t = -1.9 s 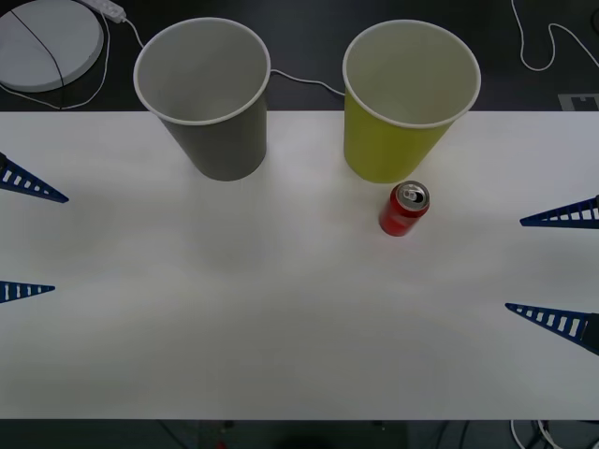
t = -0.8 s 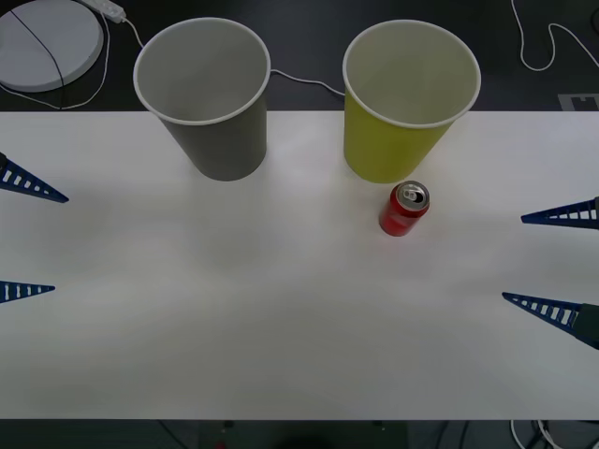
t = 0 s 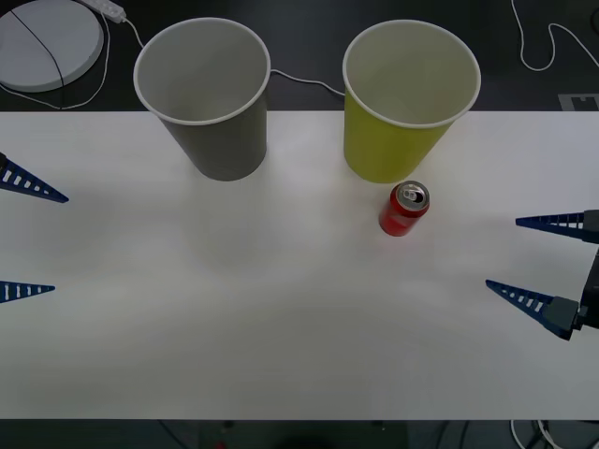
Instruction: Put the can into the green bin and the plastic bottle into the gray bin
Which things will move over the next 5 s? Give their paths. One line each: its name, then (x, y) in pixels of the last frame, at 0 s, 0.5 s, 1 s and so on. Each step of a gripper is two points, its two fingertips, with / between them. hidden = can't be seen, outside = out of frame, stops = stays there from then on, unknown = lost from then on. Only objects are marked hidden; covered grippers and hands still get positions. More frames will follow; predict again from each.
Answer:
robot's right gripper: (490, 283)/(517, 225) (464, 284)/(500, 236) (441, 283)/(486, 246) (409, 273)/(460, 243) (402, 272)/(452, 247) (388, 268)/(436, 247) (379, 251)/(426, 231) (371, 236)/(419, 217) (368, 223)/(416, 205) (366, 212)/(415, 195) (366, 207)/(410, 192)

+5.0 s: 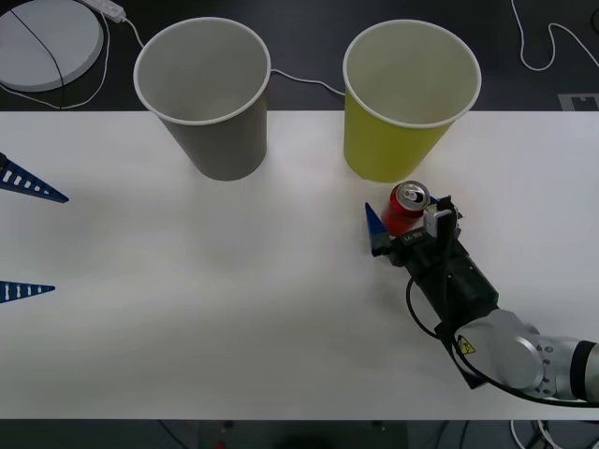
red soda can: (404, 209) (400, 207) (408, 213) (443, 205) (478, 197) (517, 182) (541, 134) (525, 83) (490, 47) (456, 32) (427, 54)
robot's right gripper: (366, 207)/(410, 192) (383, 201)/(395, 197) (389, 207)/(401, 202) (399, 216)/(409, 208) (432, 219)/(442, 208) (489, 189)/(500, 179) (523, 141)/(535, 129) (511, 97)/(523, 83) (465, 62)/(476, 48) (432, 45)/(442, 32) (421, 52)/(442, 23)

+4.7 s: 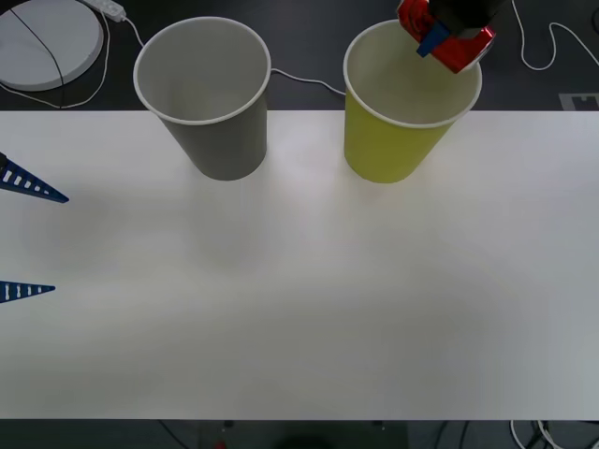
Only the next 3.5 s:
red soda can: (446, 28) (411, 76) (377, 123) (377, 124) stops
robot's right gripper: (426, 45)/(436, 32) (414, 63)/(448, 13) (437, 68)/(467, 13) (474, 94)/(491, 26) (516, 162)/(516, 81) (551, 240)/(542, 157) (574, 264)/(563, 181) (595, 264)/(581, 182)

